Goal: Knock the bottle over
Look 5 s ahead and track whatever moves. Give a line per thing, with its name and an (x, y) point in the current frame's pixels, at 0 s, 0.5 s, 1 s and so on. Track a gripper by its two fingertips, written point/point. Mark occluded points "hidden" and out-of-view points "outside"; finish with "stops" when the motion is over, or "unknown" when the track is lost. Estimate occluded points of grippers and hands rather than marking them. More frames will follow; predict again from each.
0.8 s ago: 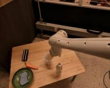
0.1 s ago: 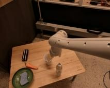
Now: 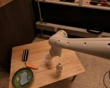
robot's right gripper: (48, 59)/(58, 55) (48, 59)/(58, 55) (48, 59)/(58, 55) (48, 59)/(58, 55) (56, 50)/(60, 48) (63, 47)/(64, 47) (62, 59)/(63, 59) (67, 66)/(68, 66) (64, 67)/(65, 66) (62, 68)/(63, 68) (60, 69)/(61, 68)

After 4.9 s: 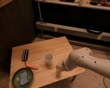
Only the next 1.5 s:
robot's right gripper: (60, 69)/(61, 68) (59, 68)/(60, 68) (58, 65)/(59, 65) (57, 60)/(58, 60)

